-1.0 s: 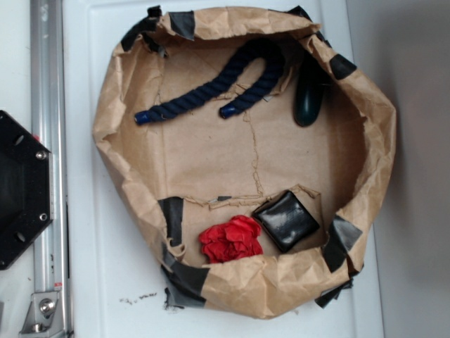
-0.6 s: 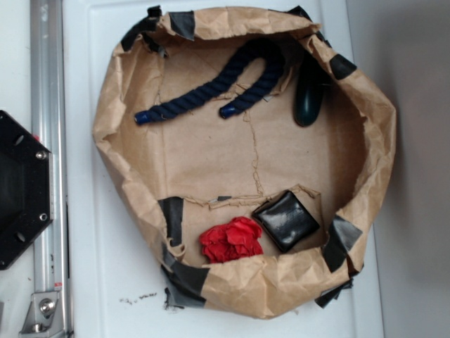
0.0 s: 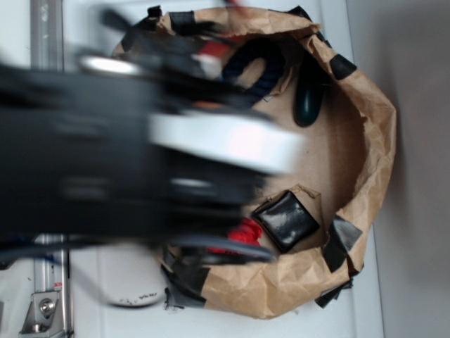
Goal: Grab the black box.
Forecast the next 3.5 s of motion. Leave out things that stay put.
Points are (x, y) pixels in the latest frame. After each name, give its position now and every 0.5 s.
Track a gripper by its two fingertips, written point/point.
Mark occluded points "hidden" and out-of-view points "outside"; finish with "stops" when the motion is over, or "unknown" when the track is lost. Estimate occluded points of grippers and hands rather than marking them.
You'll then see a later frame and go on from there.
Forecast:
crumpled red paper: (231, 242) (231, 242) (231, 242) (227, 252) (212, 260) (209, 259) (206, 257) (204, 256)
robot gripper: (193, 190)/(221, 183) (239, 169)/(271, 175) (259, 187)/(299, 184) (259, 210)/(299, 204) (243, 238)/(280, 227) (236, 208)/(273, 199) (229, 179)/(267, 171) (224, 155)/(262, 149)

